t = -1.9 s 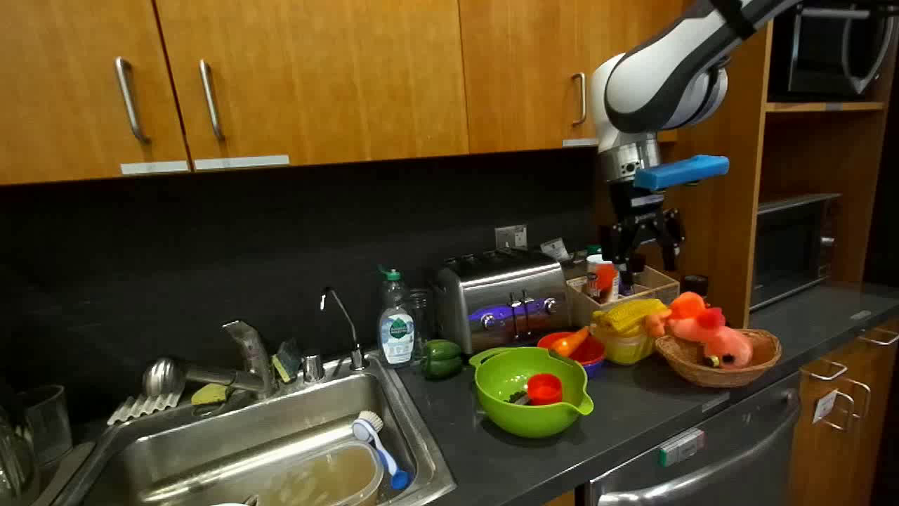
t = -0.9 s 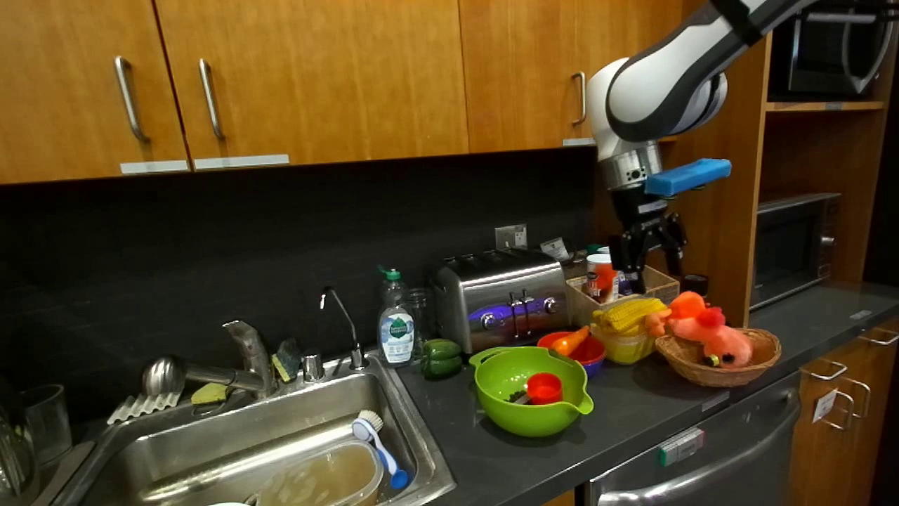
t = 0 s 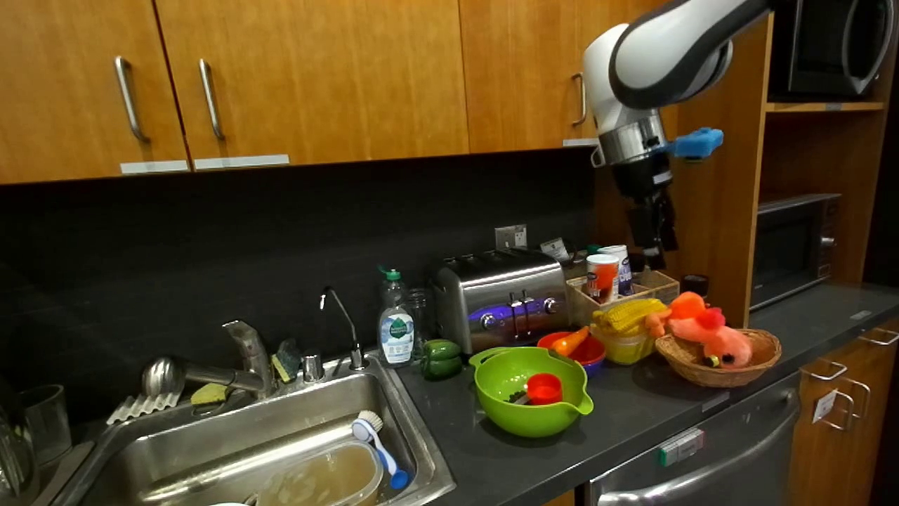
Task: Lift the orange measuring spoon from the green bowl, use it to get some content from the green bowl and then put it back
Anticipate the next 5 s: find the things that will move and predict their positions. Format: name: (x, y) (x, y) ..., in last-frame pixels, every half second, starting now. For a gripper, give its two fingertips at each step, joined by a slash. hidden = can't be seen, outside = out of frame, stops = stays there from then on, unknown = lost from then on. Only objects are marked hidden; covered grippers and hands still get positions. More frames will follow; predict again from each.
gripper: (671, 251)/(660, 268) (598, 215)/(583, 209) (509, 234)/(470, 231) (432, 214)/(375, 201) (334, 282)/(282, 260) (357, 325)/(321, 300) (437, 347)/(405, 322) (521, 374)/(490, 346) (524, 346)/(498, 320) (495, 354)/(475, 330) (482, 396)/(465, 368)

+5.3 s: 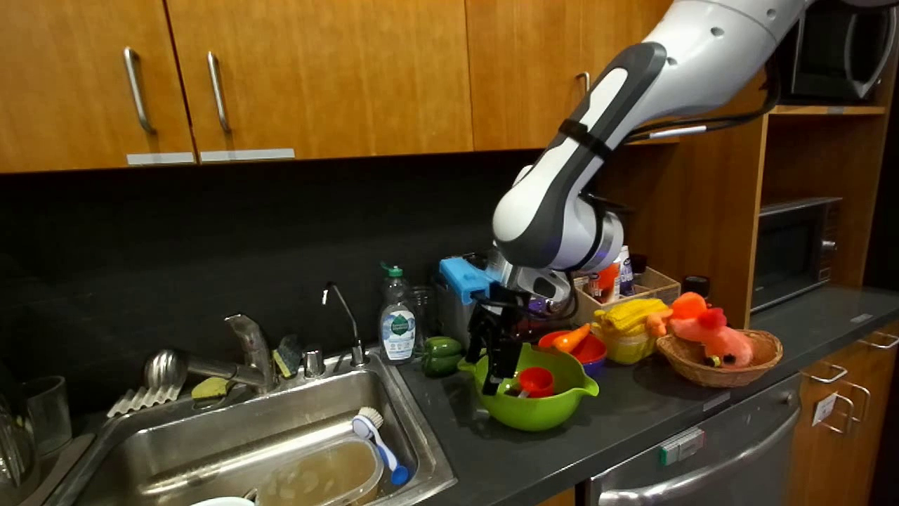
gripper: (488, 395)/(470, 365) (505, 388)/(485, 359) (529, 386)/(506, 362) (524, 375)/(498, 353) (524, 391)/(497, 370) (522, 404)/(495, 381) (521, 422)/(495, 396) (520, 414)/(499, 392) (517, 409)/(506, 397) (528, 414)/(503, 389) (525, 415)/(511, 401)

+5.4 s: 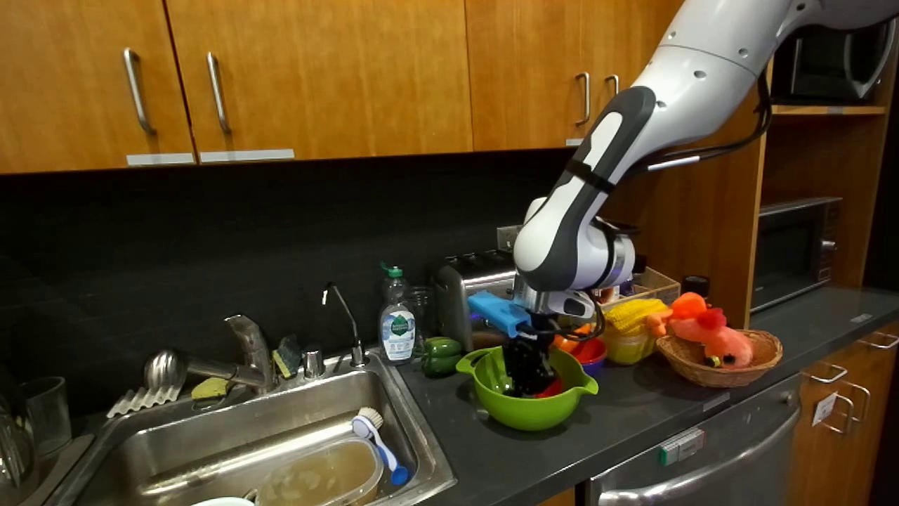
orange measuring spoon: (538, 387) (537, 386) (533, 383) (506, 364) (484, 352) (479, 358) (473, 364) (473, 377) (480, 393) (484, 389) (492, 380)
green bowl: (528, 388) (528, 388) (527, 388) (515, 387) (506, 387) (506, 387) (506, 387) (504, 386) (500, 385) stops
gripper: (522, 412)/(519, 409) (527, 412)/(514, 401) (518, 404)/(517, 404) (502, 389)/(501, 388) (456, 347)/(455, 346) (437, 324)/(436, 323) (439, 337)/(439, 336) (456, 376)/(455, 375) (462, 395)/(462, 394) (469, 390)/(469, 389) (472, 376)/(472, 375)

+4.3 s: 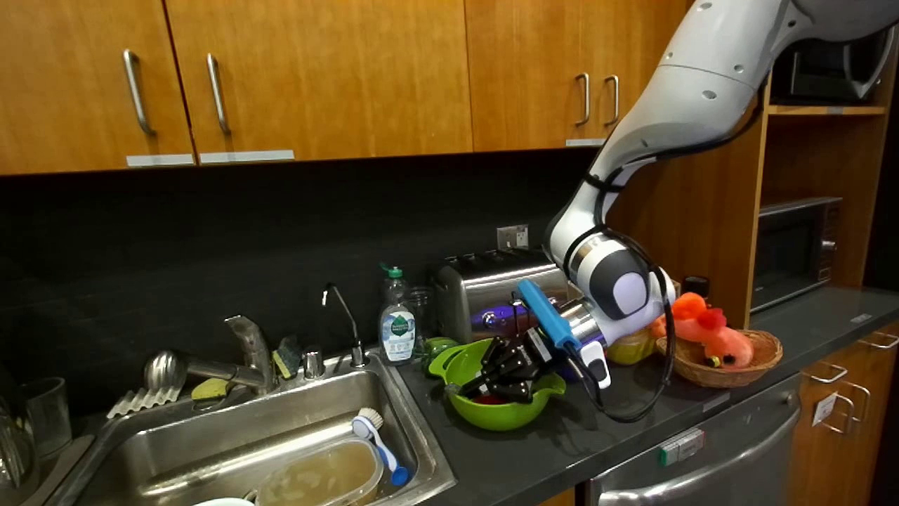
orange measuring spoon: (480, 395) (487, 383) (499, 376) (486, 363) (470, 366) (469, 377) (470, 385) (475, 389) (480, 389) (485, 388) (487, 380)
gripper: (465, 396)/(465, 395) (471, 382)/(471, 380) (480, 375)/(479, 374) (468, 361)/(468, 360) (451, 362)/(451, 361) (451, 375)/(450, 374) (450, 383)/(450, 382) (453, 387)/(453, 386) (463, 390)/(462, 389) (471, 393)/(470, 392) (475, 378)/(474, 377)

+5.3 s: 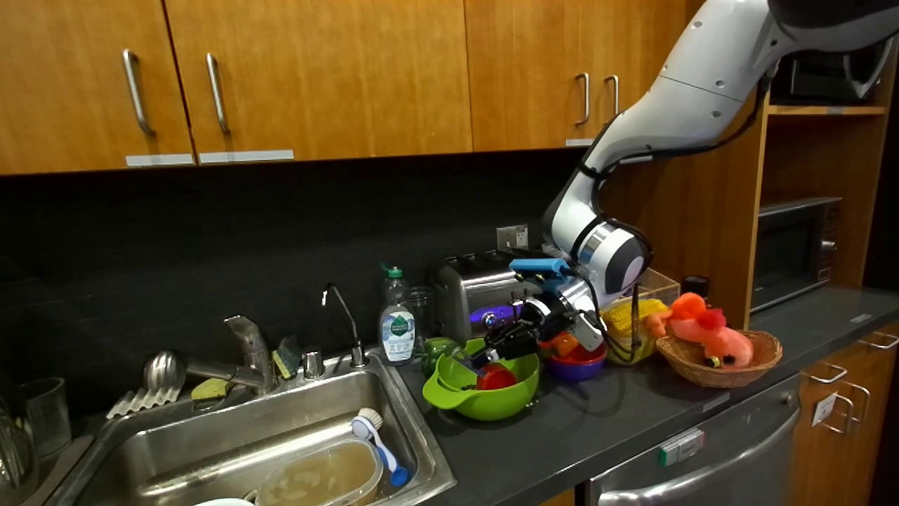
orange measuring spoon: (489, 374) (485, 375) (482, 375) (485, 367) (489, 343) (487, 324) (487, 314) (486, 307) (482, 291) (480, 282) (468, 301)
gripper: (474, 366)/(473, 366) (471, 363)/(471, 363) (466, 360)/(466, 360) (470, 350)/(469, 350) (471, 323)/(470, 324) (469, 301)/(468, 301) (468, 292)/(467, 293) (465, 286)/(465, 286) (460, 270)/(459, 271) (457, 262)/(456, 263) (441, 278)/(441, 279)

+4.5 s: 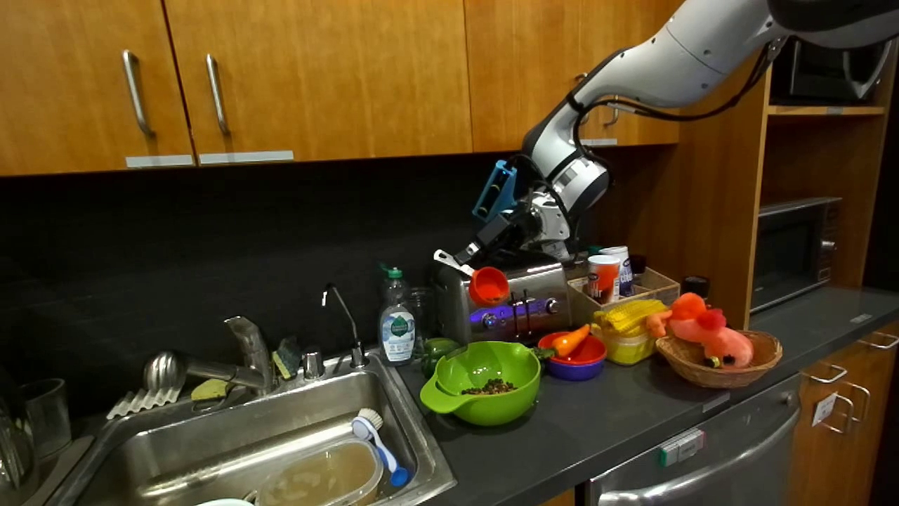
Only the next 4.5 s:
orange measuring spoon: (480, 281) (468, 300) (457, 319) (463, 338) (468, 346) (474, 351) (475, 348) (476, 363) (475, 373) (475, 372)
gripper: (457, 262)/(457, 263) (442, 276)/(442, 277) (433, 304)/(432, 305) (440, 333)/(439, 333) (443, 338)/(443, 338) (461, 363)/(460, 362) (470, 366)/(469, 365) (447, 350)/(440, 342) (438, 370)/(415, 339) (385, 360)/(343, 311)

